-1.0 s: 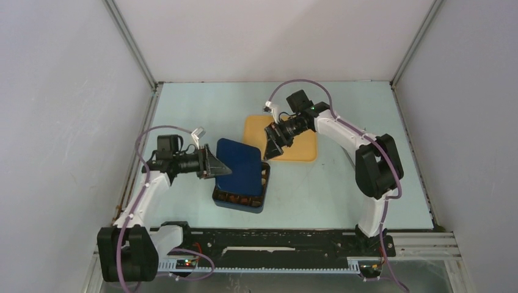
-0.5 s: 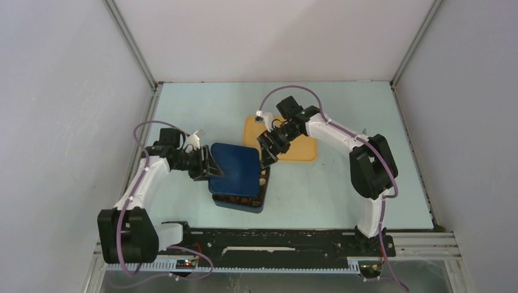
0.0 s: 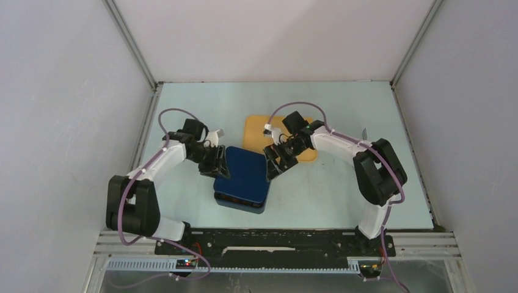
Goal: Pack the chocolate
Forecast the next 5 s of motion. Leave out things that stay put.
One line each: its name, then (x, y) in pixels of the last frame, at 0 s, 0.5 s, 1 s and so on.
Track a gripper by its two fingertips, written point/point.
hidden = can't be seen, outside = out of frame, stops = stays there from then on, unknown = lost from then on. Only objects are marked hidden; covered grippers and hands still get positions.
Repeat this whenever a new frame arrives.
dark blue tin lid: (243, 175) (243, 174) (237, 175) (237, 175) (243, 172) (250, 167) (249, 167) (248, 168) (250, 173) stops
dark blue chocolate tin: (242, 185) (243, 184) (238, 183) (238, 183) (243, 181) (251, 177) stops
robot's left gripper: (221, 177)/(229, 177) (220, 179)/(229, 178) (208, 174)/(221, 174) (208, 172)/(221, 171) (220, 178)/(230, 176) (222, 180)/(233, 178) (214, 169)/(224, 168) (222, 166)/(226, 165) (227, 172)/(229, 172) (231, 177)/(232, 177) (234, 173)/(236, 173)
robot's right gripper: (267, 180)/(277, 174) (262, 171)/(271, 173) (257, 152)/(266, 152) (266, 177)/(276, 172) (258, 179)/(268, 180) (270, 164)/(280, 165) (268, 172)/(277, 167) (267, 174)/(275, 170) (271, 180)/(276, 177) (274, 194)/(278, 190) (279, 183)/(284, 179)

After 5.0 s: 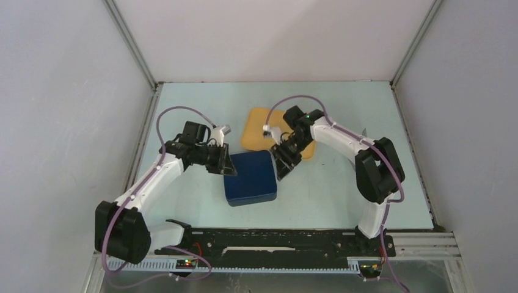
robot's left gripper: (235, 174)/(237, 174) (241, 197)/(241, 197) (238, 185)/(238, 184) (212, 144)/(216, 143) (188, 146)/(191, 143) (186, 147)/(190, 144) (184, 146)/(188, 143) (196, 143)/(199, 141) (232, 162)/(232, 162) (225, 153)/(228, 152) (174, 129)/(198, 133)
robot's right gripper: (279, 179)/(282, 175) (258, 175)/(259, 175) (258, 172)/(260, 174) (252, 175)/(253, 171) (227, 195)/(228, 194) (223, 188)/(223, 185) (224, 202)/(224, 202) (236, 170)/(234, 168) (262, 155)/(262, 157) (268, 150)/(273, 151) (305, 123)/(322, 112)

